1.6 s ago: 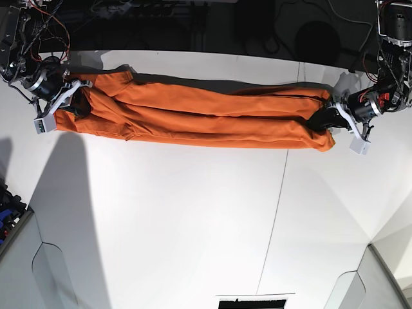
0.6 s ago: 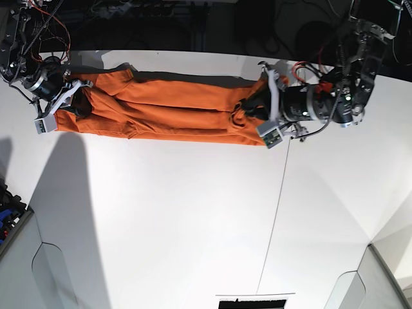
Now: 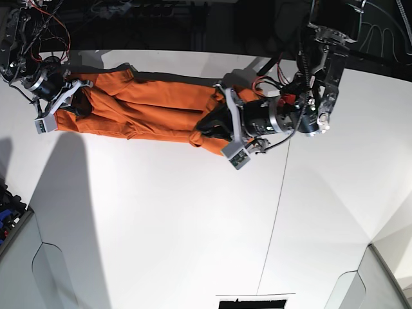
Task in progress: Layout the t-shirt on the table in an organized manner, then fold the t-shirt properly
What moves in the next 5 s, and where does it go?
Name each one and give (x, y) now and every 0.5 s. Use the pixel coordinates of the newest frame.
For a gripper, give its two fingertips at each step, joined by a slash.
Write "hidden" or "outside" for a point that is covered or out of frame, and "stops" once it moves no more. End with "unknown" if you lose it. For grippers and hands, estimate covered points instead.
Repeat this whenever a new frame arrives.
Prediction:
orange t-shirt: (164, 111) (161, 111) (158, 111) (156, 111) (156, 111) (156, 111) (155, 111) (156, 110) (156, 110) (134, 113) (136, 123)
robot's left gripper: (198, 131)/(196, 128) (180, 134)/(167, 121) (174, 142)/(161, 128) (172, 114)/(172, 113) (148, 118)/(147, 117) (146, 125)/(145, 125) (182, 128)/(181, 127) (209, 148)/(208, 147) (225, 141)/(224, 140) (251, 141)/(250, 140) (208, 102)/(207, 101)
robot's right gripper: (86, 117)/(86, 117) (86, 117)/(86, 117) (86, 117)/(86, 117) (86, 117)/(86, 117) (87, 118)/(86, 118) (92, 129)/(83, 130) (46, 134)/(32, 132) (67, 115)/(53, 112) (74, 112)/(73, 111) (51, 118)/(49, 118) (55, 143)/(54, 143)

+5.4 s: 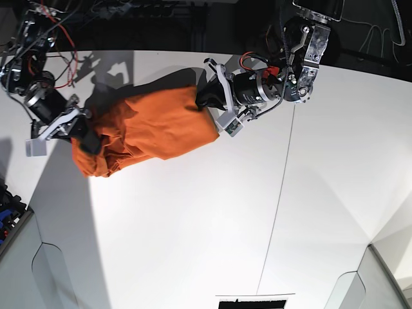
orange t-shirt: (147, 129) (173, 131) (180, 141) (185, 144) (189, 142) (192, 139) (192, 137) (192, 137) (192, 137) (192, 135) (191, 133)
robot's left gripper: (192, 100)/(191, 99) (192, 100)/(192, 99) (196, 102)/(195, 101) (209, 108)/(208, 108) (208, 100)/(207, 99) (207, 100)/(207, 99) (265, 132)/(264, 131) (225, 152)/(225, 151) (181, 149)/(181, 149) (217, 133)/(216, 132) (222, 135)/(221, 135)
robot's right gripper: (91, 157)/(89, 157) (178, 151)/(177, 151) (216, 138)/(202, 144) (214, 156)/(199, 164) (181, 202)/(181, 202) (195, 170)/(195, 170) (180, 197)/(180, 197) (171, 174)/(171, 174) (171, 172)/(171, 172) (167, 171)/(167, 171) (167, 171)/(166, 171)

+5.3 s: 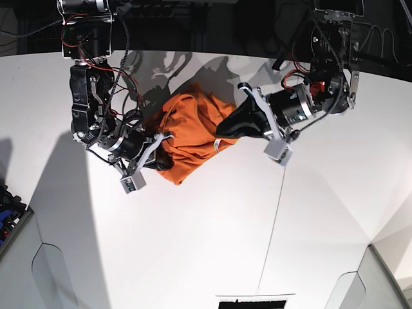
orange t-shirt: (191, 132) (191, 131) (190, 131) (190, 130) (189, 129) (190, 130) (198, 138) (207, 145) (210, 149) stops
robot's left gripper: (215, 132)/(214, 132) (190, 92)/(190, 91) (213, 119)/(212, 118) (207, 116)/(207, 115) (175, 88)/(174, 87) (198, 95)/(197, 94) (217, 143)/(216, 142) (227, 169)/(227, 169) (236, 181)/(236, 181) (261, 130)/(260, 129) (294, 43)/(293, 42)
robot's right gripper: (167, 171)/(166, 171) (167, 171)/(166, 171) (167, 183)/(167, 183) (165, 208)/(165, 208) (181, 195)/(181, 195) (170, 185)/(170, 185) (161, 175)/(161, 175) (179, 138)/(179, 138) (181, 138)/(181, 138) (152, 130)/(151, 130) (141, 61)/(140, 62)

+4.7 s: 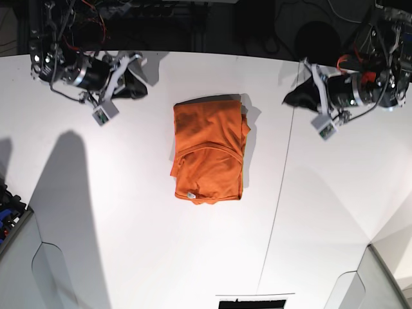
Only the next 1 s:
robot's left gripper: (282, 103)/(281, 102) (300, 11)/(299, 11) outside
robot's right gripper: (144, 104)/(144, 104) (140, 30)/(139, 30) outside

